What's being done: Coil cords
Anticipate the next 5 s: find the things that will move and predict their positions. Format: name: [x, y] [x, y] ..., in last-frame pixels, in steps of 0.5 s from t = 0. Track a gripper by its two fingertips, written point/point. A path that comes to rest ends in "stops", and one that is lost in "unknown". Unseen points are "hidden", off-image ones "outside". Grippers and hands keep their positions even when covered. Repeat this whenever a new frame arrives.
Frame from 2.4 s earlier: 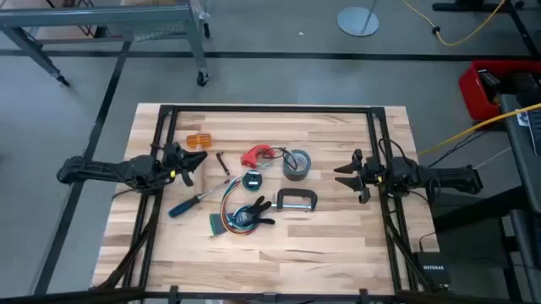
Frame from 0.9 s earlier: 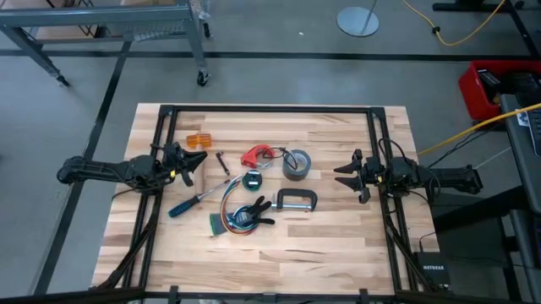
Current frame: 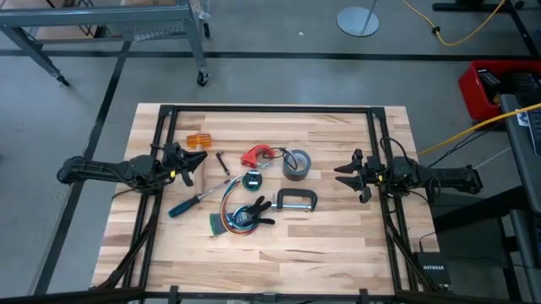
black adapter with green cord: [252, 180] [252, 180] [252, 180] [252, 180] [252, 180] [253, 180] [253, 180] [254, 181] [255, 181] [262, 181] [263, 181]
robot's left gripper: [207, 154]/[207, 155] [207, 151]/[207, 152] [217, 163]/[217, 163] [232, 162]/[236, 165] [242, 172]/[246, 173] [243, 176]/[247, 178] [244, 176]/[248, 178] [249, 177]/[253, 179] [246, 177]/[250, 179] [254, 179]/[258, 181] [258, 179]/[262, 181]

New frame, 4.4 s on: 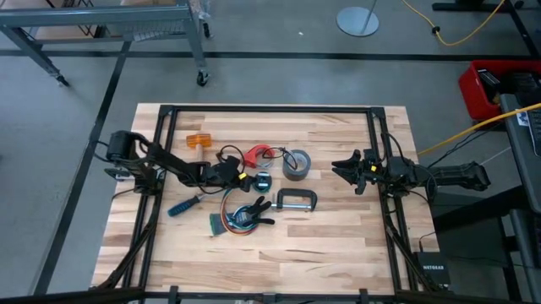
black adapter with green cord: [262, 181] [262, 181] [266, 183] [266, 183] [274, 187] [276, 187] [278, 182] [281, 176] [282, 175] [283, 177] [283, 182]
robot's left gripper: [253, 179]/[257, 181] [256, 179]/[260, 181] [257, 180]/[261, 182] [259, 180]/[262, 182] [269, 184]/[271, 186] [272, 184]/[272, 185] [275, 177]/[275, 177] [279, 174]/[279, 174] [279, 171]/[279, 171] [278, 176]/[278, 176] [278, 182]/[278, 182]
robot's right gripper: [332, 170]/[331, 165] [332, 170]/[331, 165] [332, 170]/[331, 165] [332, 170]/[331, 165] [331, 170]/[331, 165] [331, 172]/[331, 167] [331, 173]/[331, 168] [332, 177]/[331, 171] [326, 176]/[325, 171] [300, 185]/[300, 179] [291, 192]/[290, 184]

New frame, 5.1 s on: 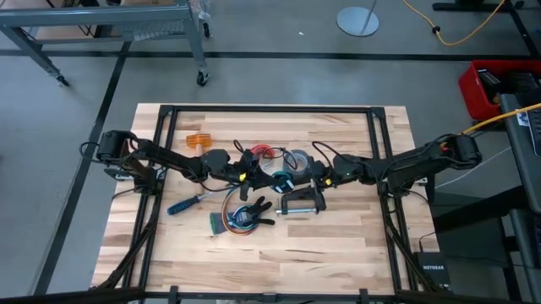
black adapter with green cord: [282, 182] [282, 190] [282, 192] [282, 192] [282, 191] [281, 191] [279, 174] [282, 151] [284, 153] [283, 160] [282, 163]
robot's left gripper: [278, 184]/[278, 184] [277, 188]/[277, 188] [277, 190]/[277, 190] [277, 190]/[277, 190] [277, 190]/[277, 190] [277, 189]/[277, 189] [274, 163]/[272, 168] [275, 179]/[275, 182] [277, 173]/[278, 180] stops
robot's right gripper: [291, 191]/[290, 184] [294, 196]/[292, 189] [292, 194]/[290, 186] [291, 191]/[289, 183] [290, 189]/[289, 186] [290, 187]/[290, 187] [288, 172]/[288, 172] [293, 150]/[293, 150] [295, 151]/[295, 151] [293, 160]/[293, 160] [293, 162]/[293, 162]

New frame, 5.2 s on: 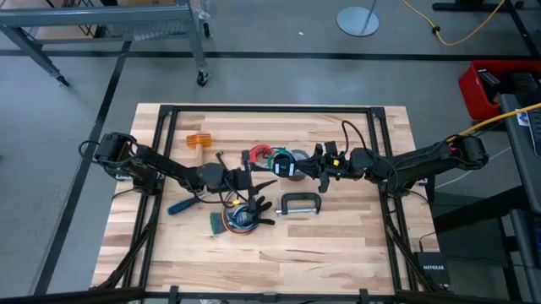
black adapter with green cord: [282, 164] [280, 166] [279, 166] [272, 170] [267, 173] [268, 170] [267, 169] [268, 167] [268, 170] [270, 173] [271, 177]
robot's left gripper: [276, 172]/[278, 181] [276, 172]/[278, 181] [277, 175]/[278, 184] [278, 178]/[278, 188] [278, 183]/[278, 192] [278, 185]/[278, 195] [278, 184]/[278, 192] [278, 181]/[279, 186] [278, 180]/[279, 185] stops
robot's right gripper: [293, 163]/[293, 163] [290, 164]/[290, 164] [289, 164]/[289, 164] [274, 168]/[274, 168] [275, 166]/[275, 166] [276, 158]/[276, 158] [276, 158]/[276, 158] [277, 162]/[277, 162] [278, 167]/[278, 167] [281, 171]/[281, 171] [284, 178]/[284, 178]

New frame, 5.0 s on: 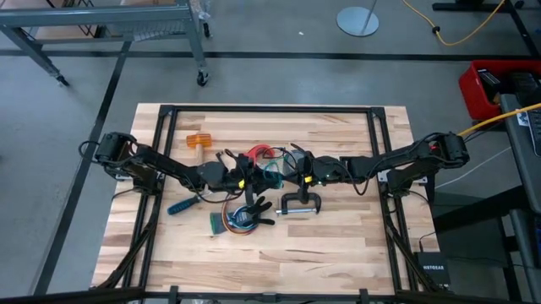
black adapter with green cord: [271, 177] [273, 179] [268, 176] [263, 173] [259, 170] [264, 178] [268, 178] [271, 182] stops
robot's left gripper: [278, 176]/[279, 181] [273, 168]/[274, 175] [244, 172]/[246, 179] [244, 179]/[245, 187] [245, 179]/[247, 186] [254, 186]/[254, 194] [239, 192]/[240, 200] [255, 182]/[256, 190] [259, 182]/[259, 191] [266, 182]/[266, 191] [267, 184]/[267, 184]
robot's right gripper: [284, 178]/[284, 178] [285, 179]/[285, 179] [278, 174]/[278, 174] [273, 153]/[273, 153] [269, 161]/[269, 161] [274, 170]/[274, 170] [280, 161]/[280, 161] [282, 170]/[282, 170] stops

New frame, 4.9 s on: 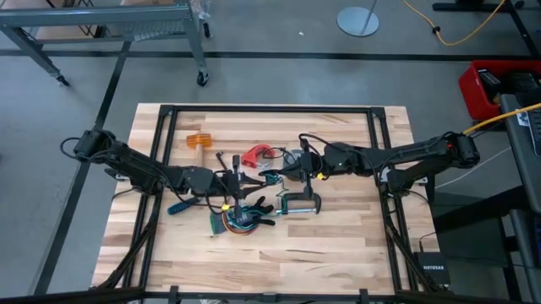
black adapter with green cord: [271, 187] [266, 181] [266, 183] [266, 184] [266, 184] [266, 184] [264, 187] [260, 202] [260, 204] [268, 189] [263, 185]
robot's left gripper: [266, 184]/[267, 185] [260, 174]/[260, 174] [258, 177]/[258, 177] [259, 179]/[259, 179] [259, 179]/[259, 179] [259, 179]/[259, 179] [256, 182]/[256, 182] [252, 205]/[252, 205] [254, 214]/[254, 214] [260, 183]/[260, 183] [248, 180]/[248, 180]
robot's right gripper: [279, 172]/[279, 172] [282, 180]/[281, 177] [284, 182]/[284, 177] [285, 185]/[285, 177] [281, 196]/[280, 188] [282, 198]/[281, 191] [281, 192]/[281, 191] [272, 185]/[272, 184] [274, 179]/[274, 179] [290, 185]/[290, 185] [301, 187]/[301, 186]

